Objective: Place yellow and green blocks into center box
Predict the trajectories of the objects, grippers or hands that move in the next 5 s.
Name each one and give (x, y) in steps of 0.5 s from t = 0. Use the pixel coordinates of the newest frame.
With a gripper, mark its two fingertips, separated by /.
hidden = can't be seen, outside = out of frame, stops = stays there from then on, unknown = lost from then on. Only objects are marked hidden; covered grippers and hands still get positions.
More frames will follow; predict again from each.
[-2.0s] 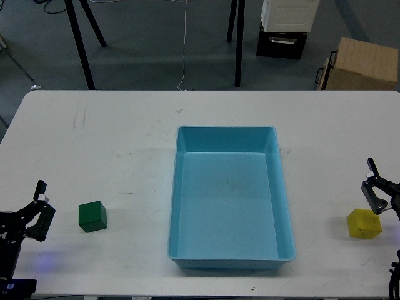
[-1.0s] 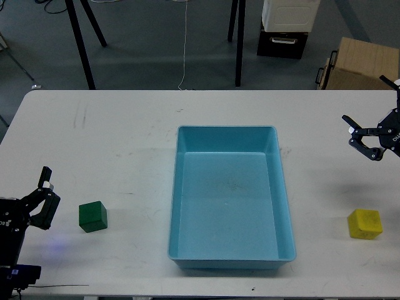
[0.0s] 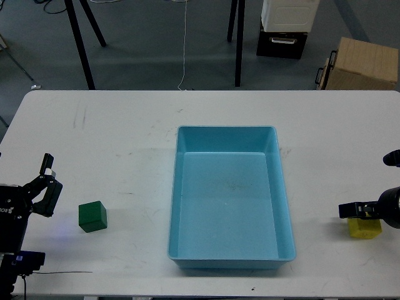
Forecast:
yellow block: (364, 224) (364, 224) (361, 209) (302, 196) (243, 183) (211, 176) stops
robot's left gripper: (1, 150)/(51, 156) (2, 153)/(51, 158) (2, 153)/(51, 158) (2, 152)/(51, 158) (1, 150)/(50, 156) (2, 150)/(51, 155) (2, 140)/(52, 147) outside/(50, 144) outside/(42, 147) outside outside
robot's right gripper: (341, 211)/(378, 213) (349, 215)/(363, 216) (358, 205)/(358, 205) (266, 131)/(266, 131) (205, 157)/(239, 151) (223, 97)/(256, 111) outside/(314, 7) (398, 61)/(352, 91) outside/(376, 151) outside/(367, 158) outside/(368, 161)

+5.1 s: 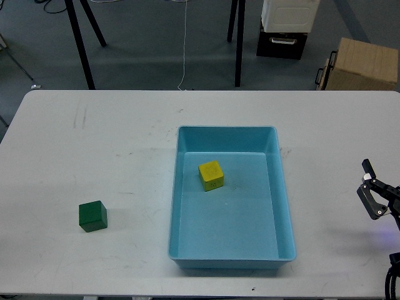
green block: (93, 216) (93, 216) (93, 216) (93, 216) (93, 216) (93, 216) (92, 216) (92, 213) (102, 162) (190, 154) (225, 184)
robot's left gripper: outside outside/(33, 43) (147, 92)/(114, 99) (68, 205)/(33, 200) (91, 207)/(57, 203) (107, 208)/(75, 205) (109, 214)/(78, 211) (94, 211)/(89, 210) (102, 155)/(102, 155) (188, 147)/(187, 147) (237, 180)/(213, 172)
robot's right gripper: outside/(368, 160) outside/(366, 160) outside/(366, 160) outside/(366, 162) outside/(365, 167) outside/(366, 169) outside/(368, 169) outside/(369, 171) outside/(371, 170) outside/(370, 170) outside/(365, 171)

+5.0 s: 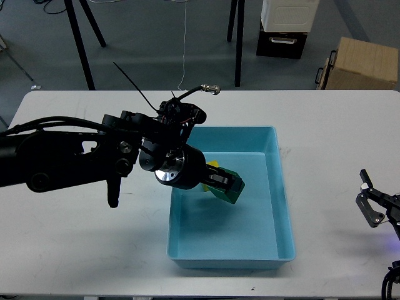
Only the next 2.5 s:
green block: (226, 185) (258, 220) stops
robot's left gripper: (238, 181)/(213, 173) (246, 179)/(218, 171) outside/(203, 34) outside/(40, 57) outside/(26, 191) outside/(28, 203)
robot's right gripper: outside/(365, 171) outside/(366, 170) outside/(363, 159) outside/(372, 149) outside/(377, 164) (395, 166)/(349, 176)

